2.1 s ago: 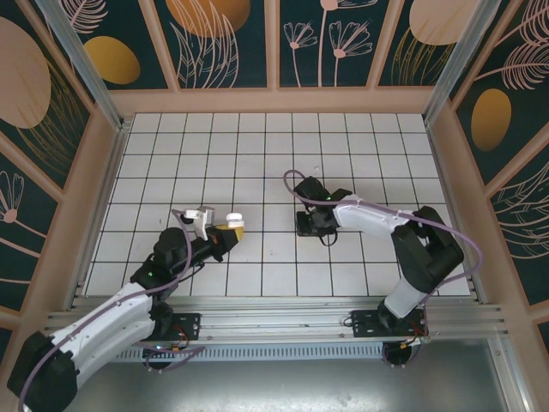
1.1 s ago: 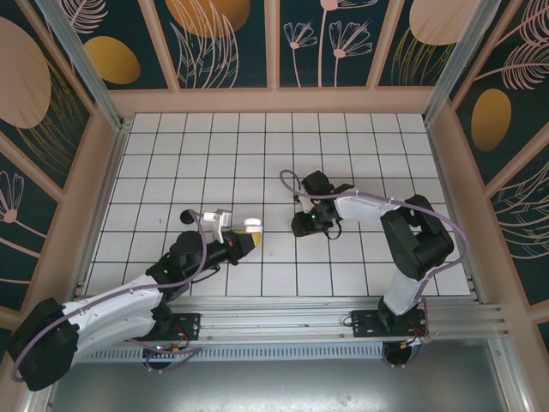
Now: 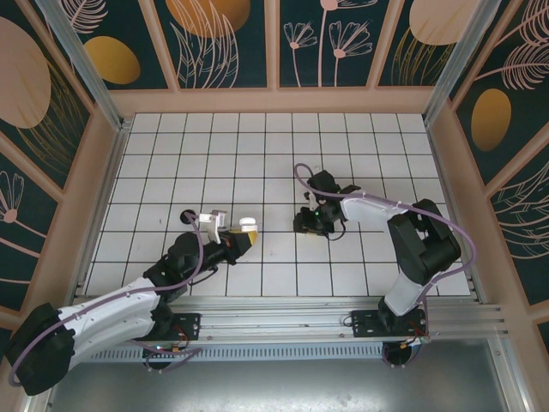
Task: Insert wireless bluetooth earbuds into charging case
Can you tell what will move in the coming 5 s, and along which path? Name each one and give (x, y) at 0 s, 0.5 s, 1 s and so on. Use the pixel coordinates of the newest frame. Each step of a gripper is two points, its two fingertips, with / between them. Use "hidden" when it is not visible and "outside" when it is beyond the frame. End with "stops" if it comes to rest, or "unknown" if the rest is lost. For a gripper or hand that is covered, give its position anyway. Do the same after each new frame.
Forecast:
white charging case: (248, 226) (251, 227) (254, 226) (257, 224) (254, 225) (258, 221) (261, 219) stops
white earbud: hidden (300, 233) hidden hidden hidden hidden hidden (262, 209) hidden hidden hidden
robot's left gripper: (252, 232)/(253, 232) (255, 233)/(256, 234) (257, 232)/(258, 232) (260, 229)/(261, 230) (258, 228)/(259, 230) (258, 227)/(259, 228) (268, 222)/(269, 223) stops
robot's right gripper: (294, 228)/(304, 229) (290, 223)/(299, 220) (293, 230)/(300, 225) (295, 228)/(299, 226) (294, 207)/(298, 206) (294, 190)/(297, 189) (266, 198)/(269, 195) (262, 202)/(265, 200) (257, 205)/(260, 203) (258, 208)/(261, 205) (256, 211)/(259, 208)

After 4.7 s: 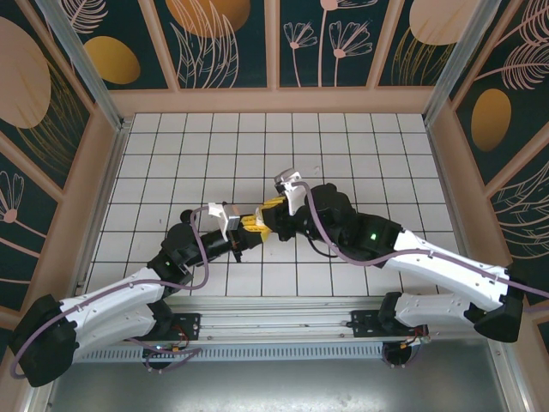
white charging case: (263, 217) (261, 216) (258, 216) (255, 217) (252, 218) (249, 218) (258, 212) (253, 215) (247, 217) (240, 221) (239, 221)
white earbud: hidden hidden hidden hidden (256, 219) (254, 219) (263, 213) (258, 215) (252, 218) (245, 221) (244, 221)
robot's left gripper: (267, 221)/(268, 222) (265, 221)/(266, 222) (264, 219)/(265, 221) (260, 220)/(261, 221) (254, 222)/(255, 223) (252, 221)/(253, 223) (260, 215)/(261, 217) (258, 215)/(259, 217) (250, 221)/(251, 222) (243, 224)/(244, 226) (242, 225)/(243, 226)
robot's right gripper: (259, 207)/(262, 204) (254, 212)/(257, 209) (248, 217)/(257, 207) (264, 181)/(277, 172) (319, 156)/(332, 157) (314, 161)/(324, 163) (311, 164)/(318, 165) (307, 176)/(309, 176) (296, 187)/(299, 186) (285, 224)/(290, 222) (289, 221)/(296, 219)

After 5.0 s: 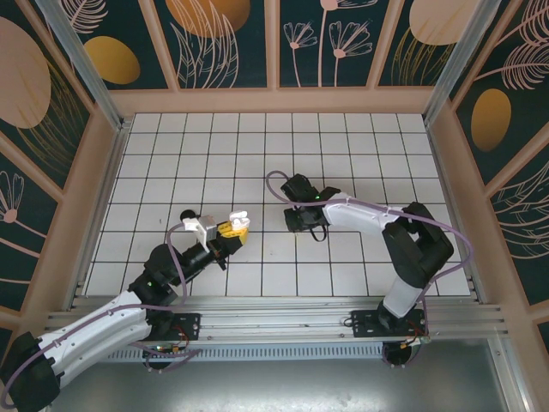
white charging case: (239, 221) (238, 222) (238, 223) (237, 224) (237, 223) (244, 219) (248, 209) (246, 202) stops
white earbud: (244, 221) (244, 222) (243, 223) (242, 224) (242, 223) (249, 219) (253, 210) (251, 202) hidden hidden hidden
white earbud: hidden hidden hidden hidden hidden hidden hidden (254, 190) (245, 197) stops
robot's left gripper: (242, 225)/(243, 226) (241, 225)/(242, 227) (240, 227)/(241, 228) (240, 228)/(241, 229) (237, 225)/(239, 227) (248, 221)/(249, 223) (251, 212)/(252, 214) (250, 206)/(251, 207) stops
robot's right gripper: (289, 221)/(296, 219) (285, 224)/(294, 222) (283, 229)/(292, 225) (285, 228)/(289, 226) (286, 210)/(289, 210) (277, 178)/(279, 177) (265, 176)/(266, 175) (256, 179)/(258, 177) (247, 190)/(248, 188) stops

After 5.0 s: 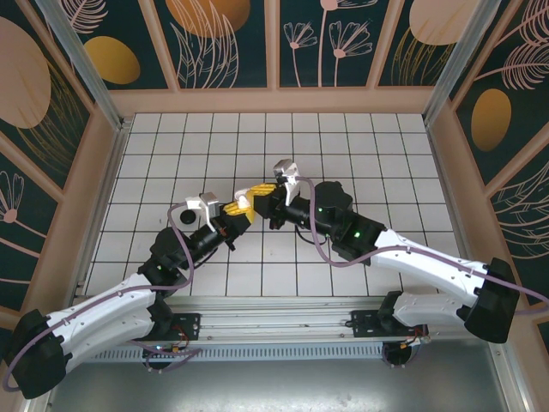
white charging case: (244, 200) (245, 199) (244, 199) (244, 199) (244, 200) (248, 205) (256, 213) (254, 207) (248, 196) (245, 193) (261, 212)
white earbud: hidden hidden hidden (248, 199) (247, 201) (252, 206) (261, 213) hidden hidden hidden hidden
white earbud: (244, 199) (244, 200) (243, 200) (242, 200) (241, 202) (245, 206) (253, 214) hidden hidden hidden hidden
robot's left gripper: (250, 203)/(251, 204) (251, 203)/(252, 204) (251, 204)/(252, 205) (248, 203)/(250, 204) (248, 204)/(249, 206) (252, 210)/(253, 212) (261, 216)/(262, 218) (255, 212)/(256, 214) (254, 207)/(255, 209) (245, 197)/(247, 197) (262, 218)/(263, 217)
robot's right gripper: (248, 192)/(249, 190) (249, 194)/(252, 191) (245, 204)/(252, 195) (251, 191)/(262, 183) (246, 195)/(256, 190) (258, 186)/(267, 182) (254, 199)/(258, 196) (260, 216)/(262, 213) (271, 206)/(274, 203) (283, 204)/(290, 202) (301, 214)/(309, 215)

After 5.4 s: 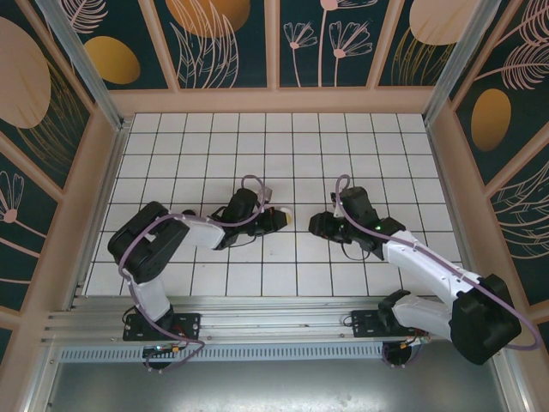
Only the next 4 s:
robot's left gripper: (287, 219)/(288, 219) (288, 218)/(291, 217) (277, 218)/(287, 215) (231, 163)/(262, 164) (142, 176)/(176, 172) (142, 201)/(174, 194) (139, 201)/(171, 193) (143, 190)/(174, 183) (144, 189)/(174, 182)
robot's right gripper: (308, 223)/(316, 225) (312, 226)/(321, 229) (319, 214)/(331, 216) (363, 180)/(393, 188) (369, 188)/(402, 191) (374, 193)/(406, 197) (373, 191)/(404, 194) (373, 181)/(404, 184) (373, 181)/(404, 184)

